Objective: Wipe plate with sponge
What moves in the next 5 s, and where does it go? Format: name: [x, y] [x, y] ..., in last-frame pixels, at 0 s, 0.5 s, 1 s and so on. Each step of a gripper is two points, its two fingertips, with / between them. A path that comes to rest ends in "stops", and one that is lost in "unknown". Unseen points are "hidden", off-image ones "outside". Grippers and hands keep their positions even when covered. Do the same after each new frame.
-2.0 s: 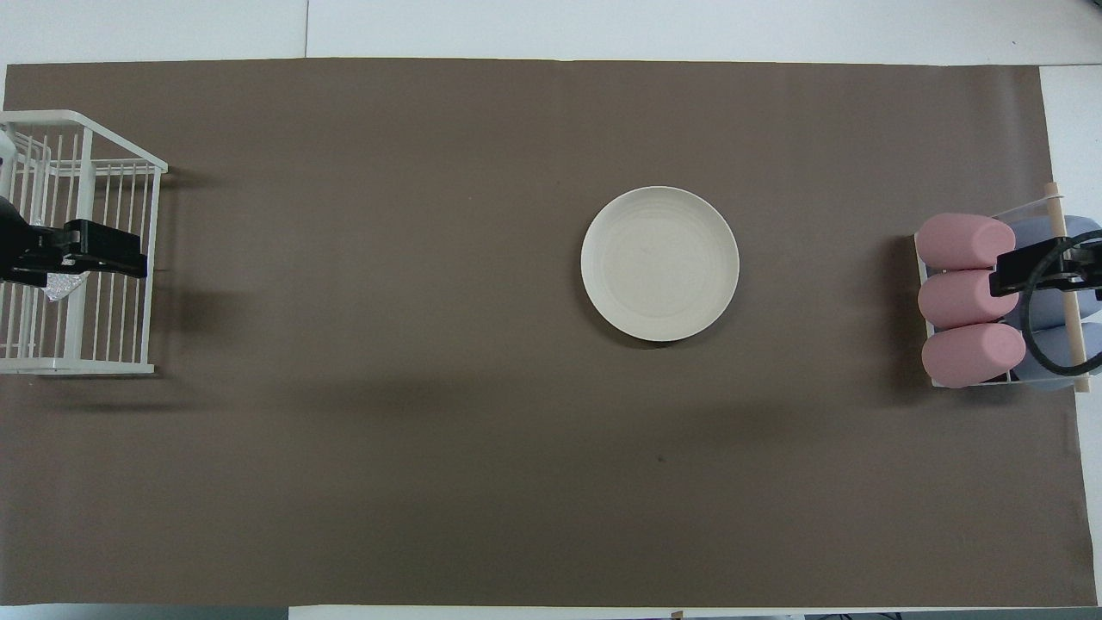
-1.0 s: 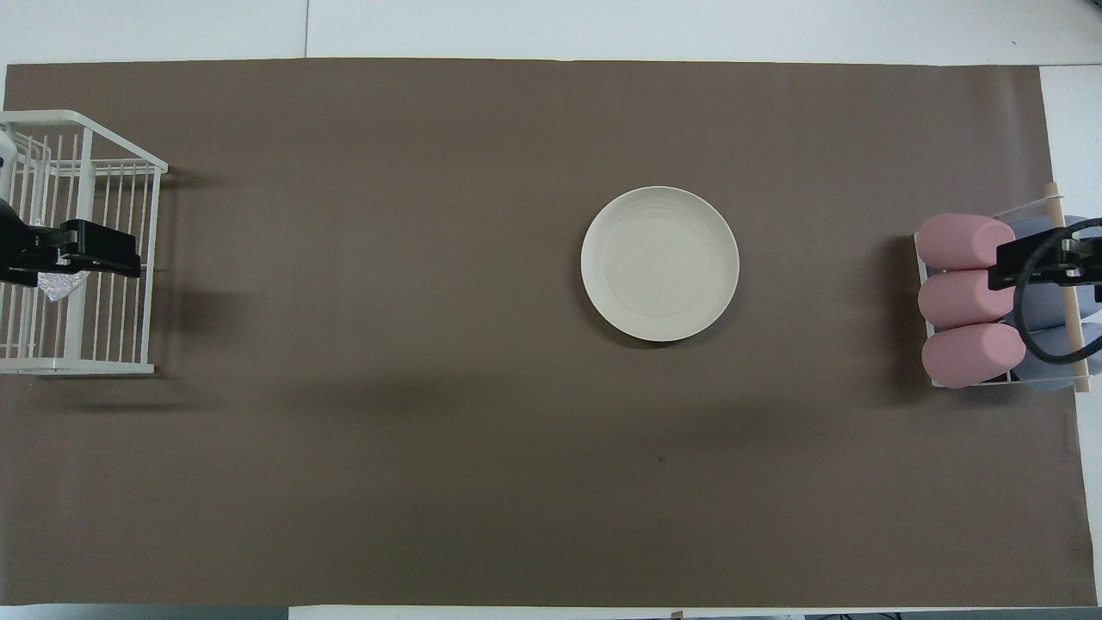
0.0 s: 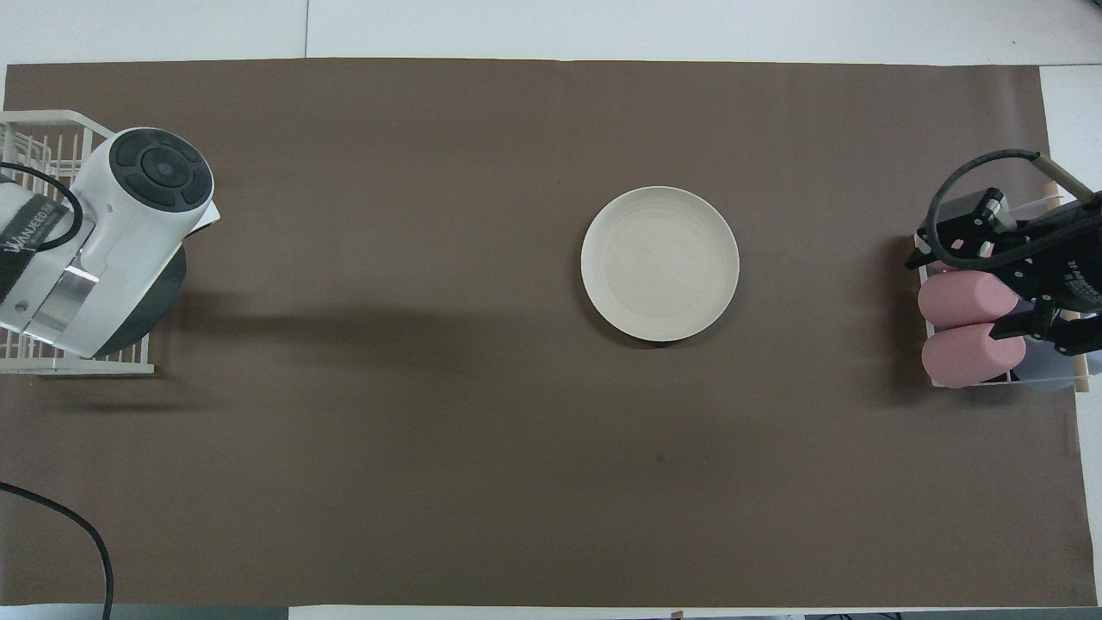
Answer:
silver mesh sponge: hidden hidden hidden hidden [120, 258] [258, 249] [330, 300] [442, 355] [479, 362] [493, 363] [488, 359]
robot's left gripper: [121, 277]/[29, 253] [105, 276]/[32, 260] [58, 272]/[55, 271] [64, 246]/[60, 246] [169, 247]/[167, 248] [226, 240]/[224, 242] [319, 319]/[318, 320] [414, 357]/[414, 358] [453, 358]/[453, 358] stops
robot's right gripper: [1002, 315]/[921, 256] [905, 393]/[856, 297] [832, 403]/[810, 300] [715, 354]/[715, 257] [724, 341]/[727, 248] [675, 308]/[677, 223] [641, 317]/[641, 231] [608, 323]/[607, 234] [522, 363]/[518, 276] [517, 393]/[511, 308] [504, 380]/[500, 317]

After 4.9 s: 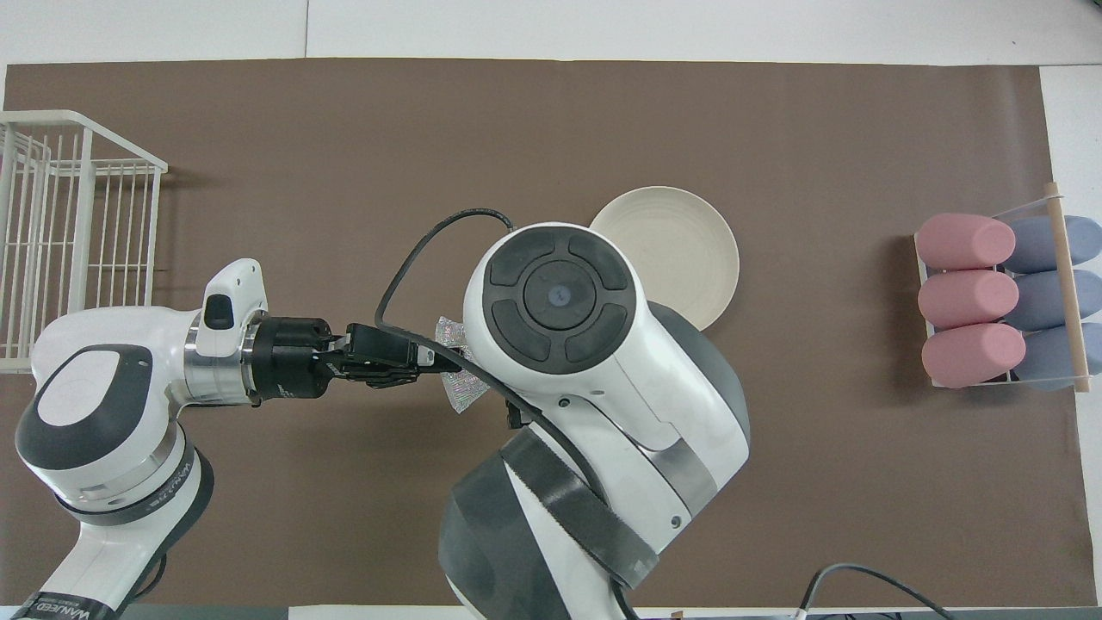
silver mesh sponge: [491, 362] [483, 353] [493, 333] [579, 299] [598, 314] [640, 299] [656, 291] [636, 297] [629, 296] [665, 281] [644, 288]
robot's left gripper: [457, 357]/[457, 358] [455, 355]/[455, 356] [455, 351]/[458, 363] [441, 349]/[447, 373] [441, 365]/[435, 384] [406, 365]/[378, 374] [351, 340]/[309, 342] [294, 350]/[241, 343] [289, 347]/[236, 340] [286, 345]/[233, 338] [286, 338]/[232, 336]
robot's right gripper: [516, 391]/[510, 313] [496, 356]/[495, 337] [510, 338]/[509, 327] [586, 294]/[584, 285] [612, 308]/[610, 301] [653, 289]/[651, 282] [678, 279]/[675, 273] [633, 286]/[631, 279] [630, 285]/[627, 278] [672, 267]/[669, 260] [656, 273]/[653, 266]

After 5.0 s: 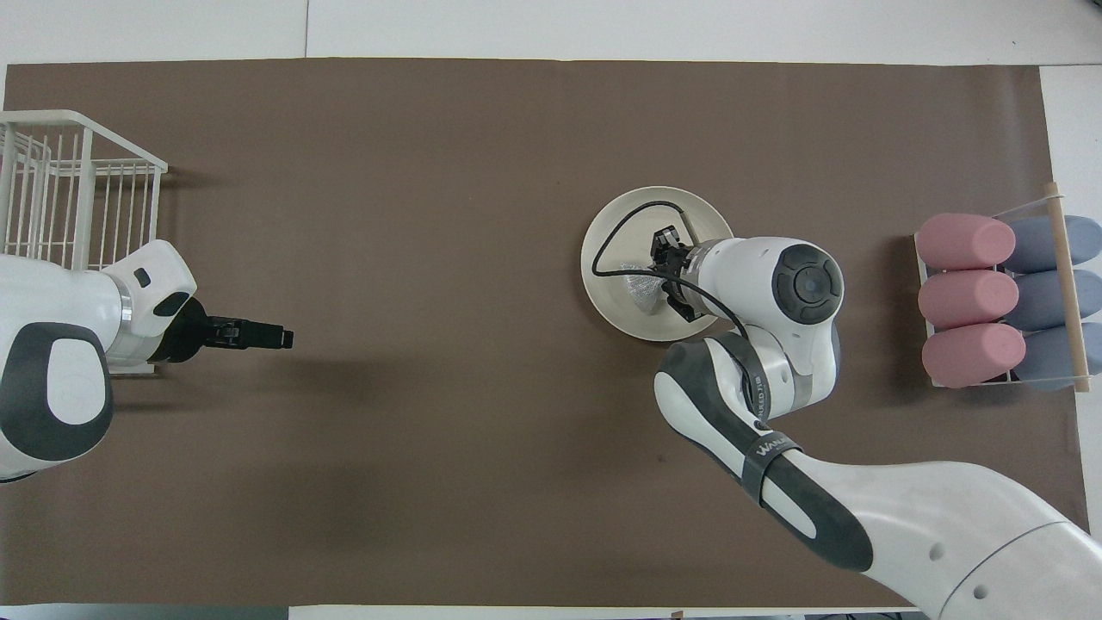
silver mesh sponge: [646, 288] [608, 306] [605, 299] [591, 305] hidden hidden hidden hidden hidden hidden [503, 346]
robot's left gripper: [286, 338]/[232, 335] [309, 336]/[253, 338] [320, 330]/[264, 334] [355, 298]/[317, 322] [391, 284]/[367, 318] [410, 311]/[396, 329] [471, 351]/[455, 361] [503, 362]/[494, 366] [500, 363]/[499, 364] [491, 359]/[490, 360] [466, 356]/[464, 357]
robot's right gripper: [658, 272]/[655, 265] [616, 293]/[613, 286] [617, 290]/[614, 283] [583, 314]/[581, 305] [525, 364]/[523, 354] [529, 358]/[527, 348] [529, 358]/[527, 348] [530, 358]/[528, 348] [530, 357]/[528, 348] [690, 333]/[657, 277] [986, 290]/[896, 247]

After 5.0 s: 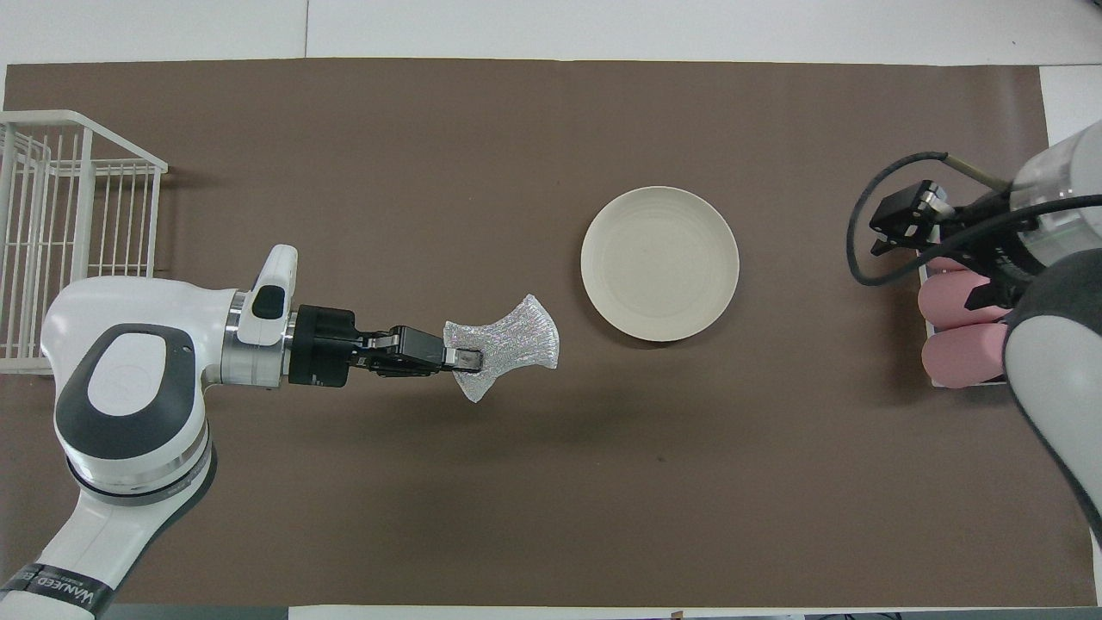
silver mesh sponge: [503, 346] [436, 338] [385, 320] [265, 303] [133, 313] hidden hidden [10, 234] hidden hidden hidden
robot's left gripper: [460, 354]/[459, 355] [414, 347]/[412, 348] [351, 322]/[349, 324] [250, 312]/[246, 313] [135, 303]/[130, 303] [18, 277]/[12, 276] [12, 259]/[7, 258] [48, 270]/[43, 269] [70, 272]/[66, 271] [76, 270]/[56, 267] [112, 270]/[32, 257]
robot's right gripper: [1000, 285]/[908, 248] [1044, 278]/[948, 271] [1047, 275]/[955, 272] [1084, 276]/[991, 277] [1059, 284]/[967, 289] [1053, 284]/[961, 290] [1044, 285]/[951, 291] [1037, 285]/[944, 289] [1064, 288]/[970, 287] [1065, 292]/[971, 292] [1054, 290]/[961, 293]

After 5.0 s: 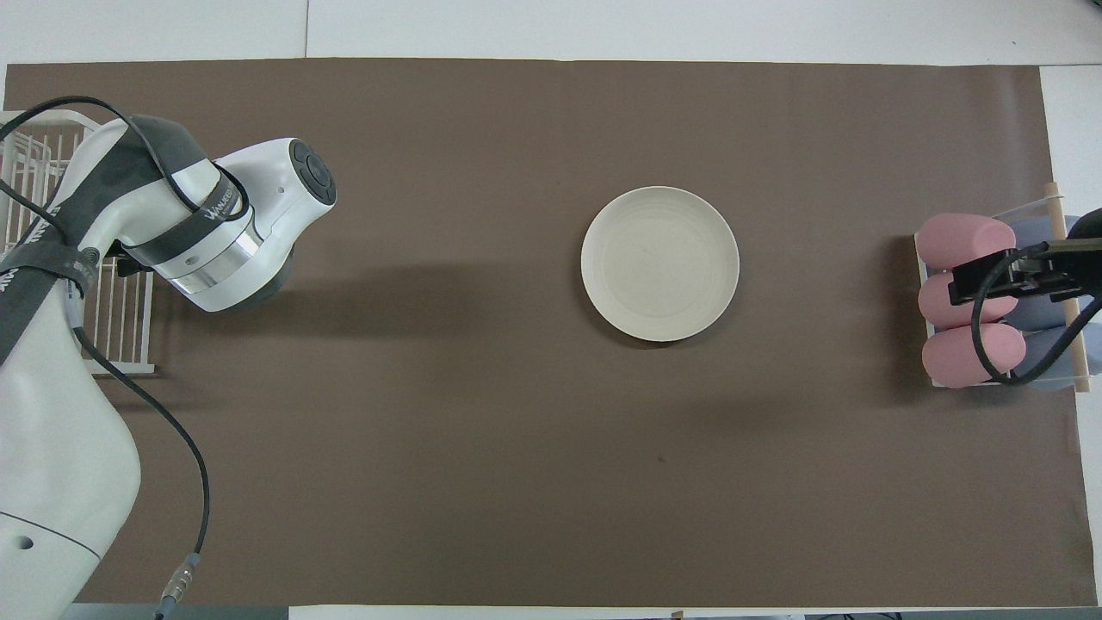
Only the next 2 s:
robot's left gripper: [112, 269]/[32, 257] [91, 256]/outside [31, 257]/outside [66, 280]/outside [99, 272]/[1, 288]

